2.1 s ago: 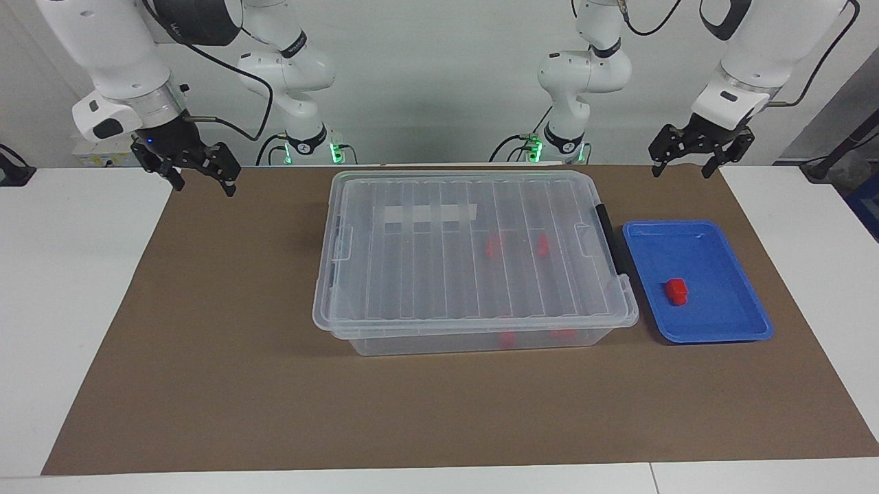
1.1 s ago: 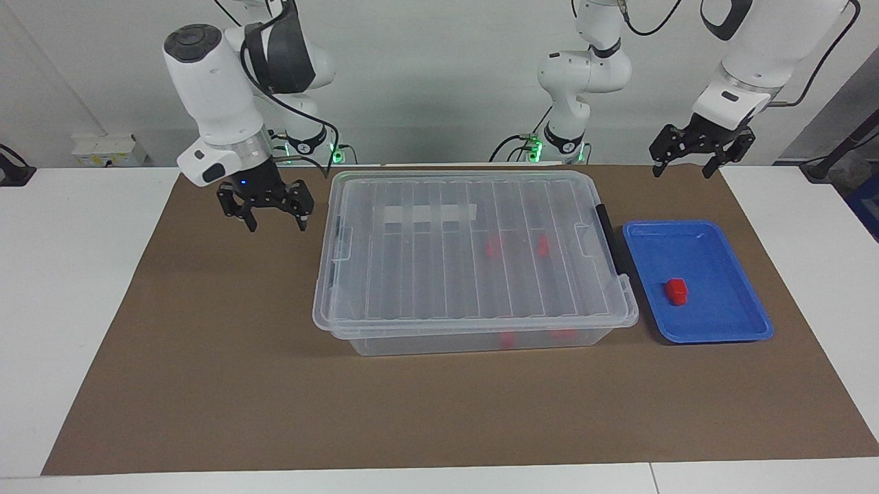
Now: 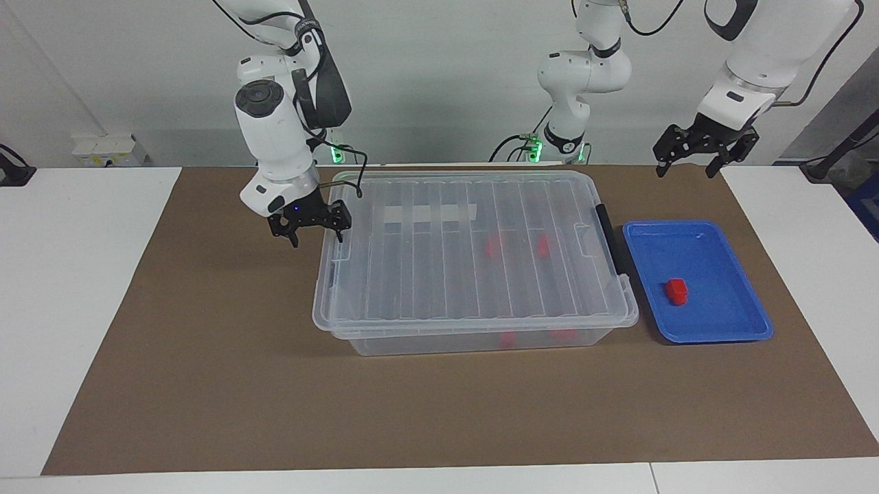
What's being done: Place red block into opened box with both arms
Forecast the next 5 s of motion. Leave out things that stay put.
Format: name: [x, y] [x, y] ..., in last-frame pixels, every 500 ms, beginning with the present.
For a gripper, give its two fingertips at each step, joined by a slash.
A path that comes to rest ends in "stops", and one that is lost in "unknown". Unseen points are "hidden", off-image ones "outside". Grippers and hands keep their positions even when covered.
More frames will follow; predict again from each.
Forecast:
clear plastic box lid: [470, 244] [457, 244] [433, 244] [418, 244] [411, 244] [402, 244] [394, 244] [388, 244] [378, 246] [373, 246] [368, 246]
red block: [676, 291] [676, 291] [676, 291] [676, 291] [676, 291] [679, 294] [679, 294] [684, 292] [684, 292] [683, 279] [639, 259]
robot's left gripper: [663, 174]/[709, 174] [675, 192]/[719, 190] [684, 238]/[726, 235] [693, 262]/[733, 261] [682, 281]/[720, 278] [674, 296]/[709, 291] [671, 297]/[705, 293] [679, 298]/[692, 297] [678, 298]/[691, 296] [694, 275]/[708, 273] [634, 265]/[648, 261]
robot's right gripper: [297, 244]/[339, 240] [279, 247]/[321, 245] [253, 250]/[296, 249] [240, 249]/[282, 249] [234, 247]/[276, 248] [224, 245]/[267, 246] [214, 242]/[257, 242] [210, 239]/[254, 240] [199, 236]/[243, 238] [194, 235]/[238, 238] [191, 234]/[235, 237]

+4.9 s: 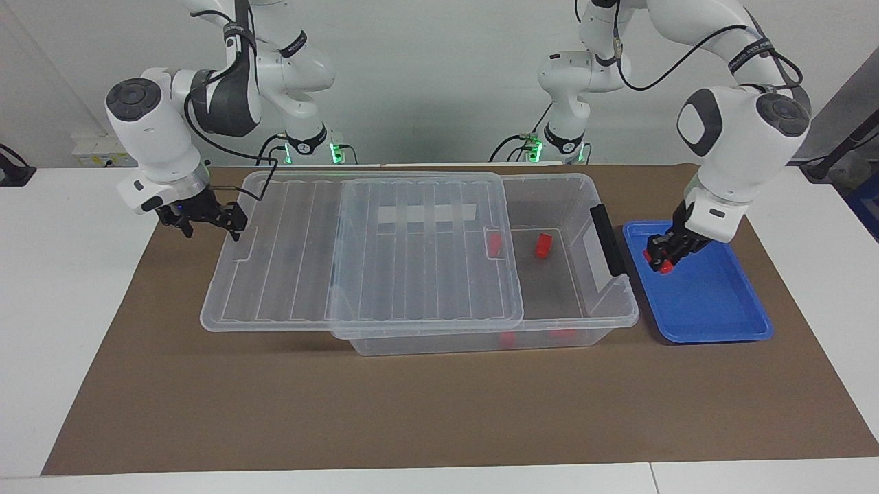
red block: [661, 262] [586, 253] [569, 260] [546, 266] [545, 274] [545, 284] stops
robot's left gripper: [659, 268]/[672, 264] [578, 258]/[591, 253] [563, 268]/[576, 265] [537, 273]/[551, 272] [537, 283]/[550, 282] [539, 292]/[552, 291] [539, 296]/[552, 295] [539, 296]/[552, 295] [531, 293]/[561, 292] [529, 291]/[564, 290] [534, 278]/[570, 276]
robot's right gripper: [192, 234]/[235, 237] [183, 219]/[229, 222] [165, 178]/[215, 182] [169, 171]/[218, 174] [171, 177]/[220, 180] stops

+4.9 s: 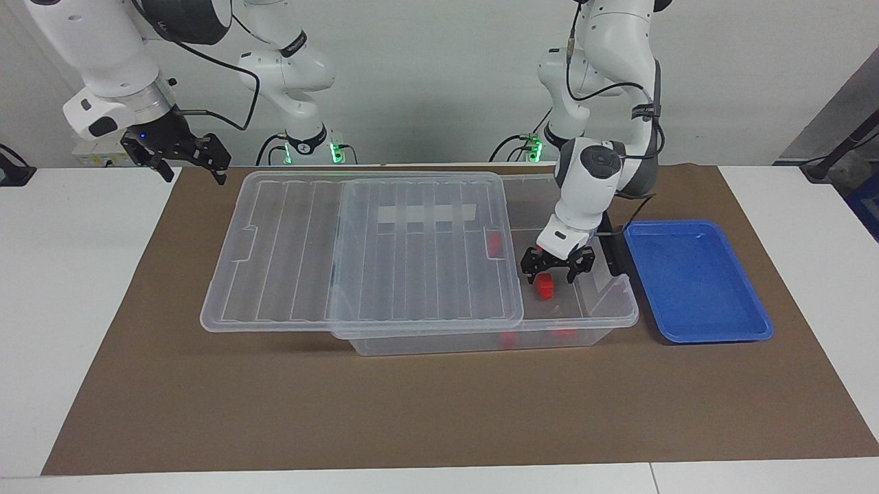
robot's left gripper: [533, 282]/[569, 281] [538, 264]/[575, 263] [577, 236]/[617, 234] [639, 216]/[682, 217] [647, 207]/[691, 207] [650, 198]/[694, 197] [671, 202]/[718, 200] [659, 207]/[705, 206] [663, 203]/[712, 202] [659, 198]/[708, 198] [661, 196]/[710, 195]

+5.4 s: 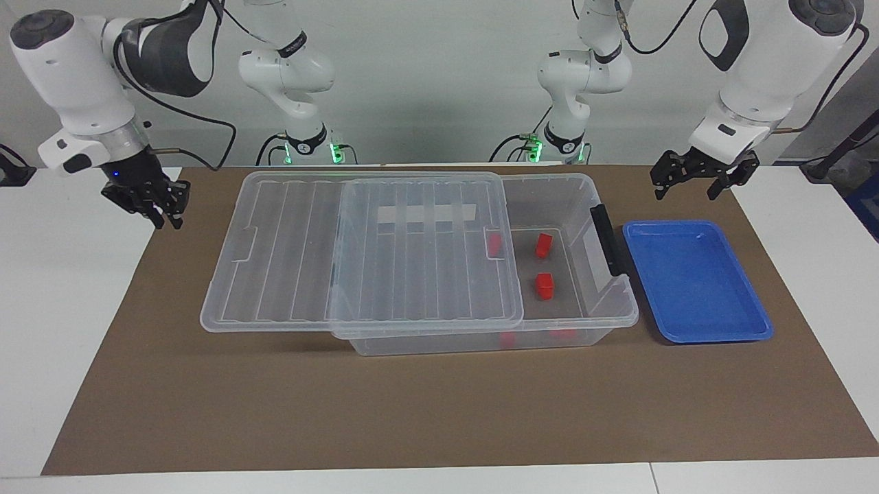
clear plastic box lid: [368, 246] [368, 246] [369, 246] [379, 246] [401, 246] [432, 245] [455, 244] [460, 244] [466, 244] stops
robot's left gripper: [662, 196]/[711, 195] [662, 196]/[711, 195] [662, 196]/[711, 195] [662, 193]/[710, 193] [668, 191]/[713, 192] [659, 187]/[704, 190] [660, 179]/[706, 181] [660, 178]/[706, 181] [666, 178]/[711, 181] [664, 178]/[710, 181] [654, 177]/[703, 180]
robot's right gripper: [160, 223]/[180, 223] [181, 264]/[181, 264] [206, 267]/[206, 267] [227, 274]/[227, 274] [265, 272]/[266, 272] [293, 269]/[294, 269] [308, 267]/[309, 267] [310, 267]/[310, 266] [317, 265]/[318, 265] [319, 265]/[319, 264] [271, 260]/[293, 257]

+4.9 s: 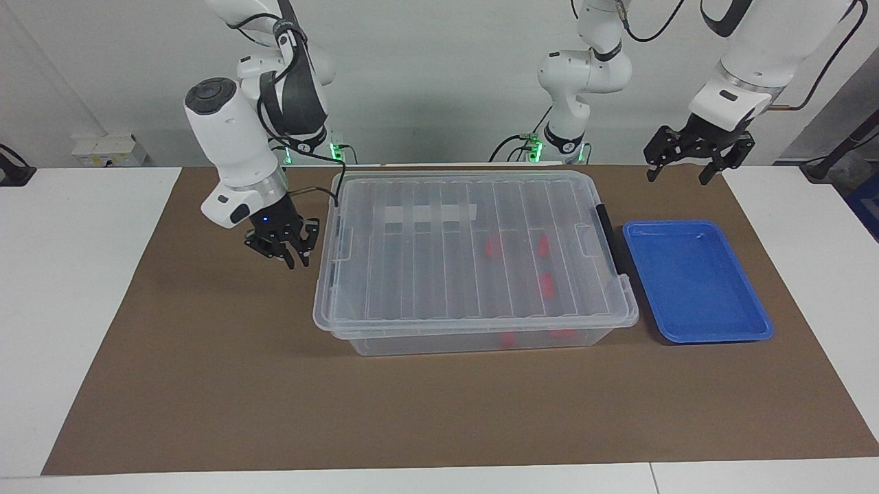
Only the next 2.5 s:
robot's right gripper: [295, 266]/[305, 264] [221, 228]/[268, 225] [191, 186]/[239, 188] stops

